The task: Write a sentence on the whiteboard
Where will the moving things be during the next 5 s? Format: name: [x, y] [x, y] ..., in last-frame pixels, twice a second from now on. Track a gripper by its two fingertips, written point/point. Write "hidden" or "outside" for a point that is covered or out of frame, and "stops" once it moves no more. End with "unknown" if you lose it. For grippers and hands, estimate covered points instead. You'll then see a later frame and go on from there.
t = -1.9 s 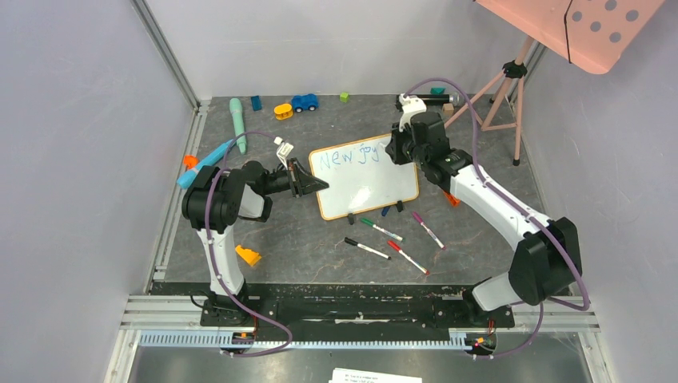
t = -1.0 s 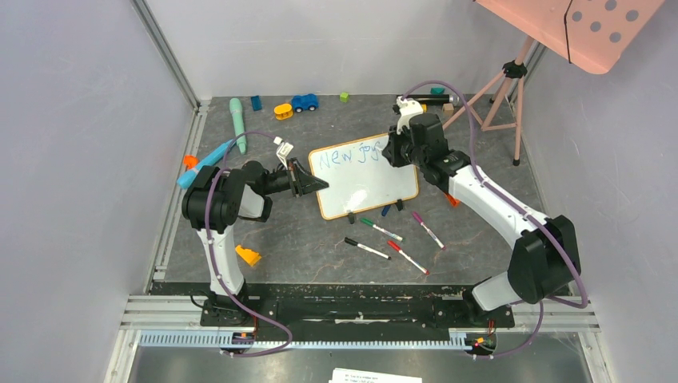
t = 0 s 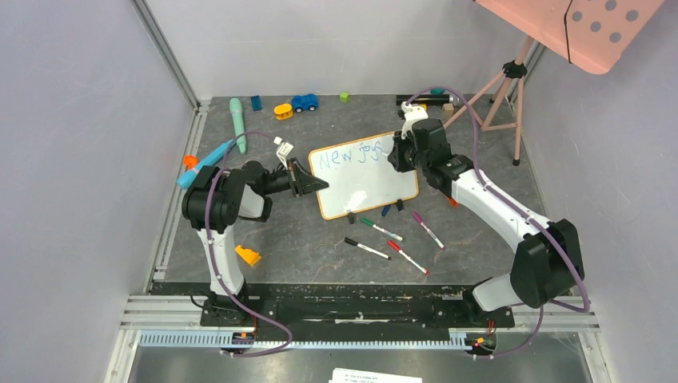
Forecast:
uncapped blue marker: [394, 157] [393, 162] [391, 168] [387, 172] [384, 171] [379, 171] [366, 175] [355, 179] [351, 182] stops
robot's right gripper: [391, 157]/[393, 157] [390, 161]/[391, 161] [389, 167]/[391, 167] [385, 169]/[386, 169] [381, 168]/[382, 168] [377, 168]/[378, 168] [363, 172]/[364, 171] [348, 178]/[349, 178] stops

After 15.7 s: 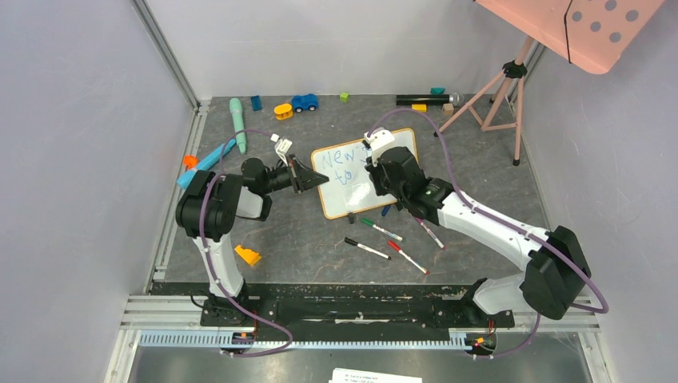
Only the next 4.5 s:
uncapped blue marker: [375, 179] [377, 179] [382, 181] [393, 185] [393, 185] [390, 187] [386, 189] [382, 188] [375, 181] [372, 182]
robot's right gripper: [373, 174]/[374, 174] [373, 174]/[375, 173] [376, 169]/[377, 168] [393, 174]/[395, 173] [390, 185]/[391, 185] [385, 185]/[387, 185] [382, 188]/[383, 188] [379, 188]/[380, 187] [371, 179]/[372, 178] [368, 180]/[369, 180]

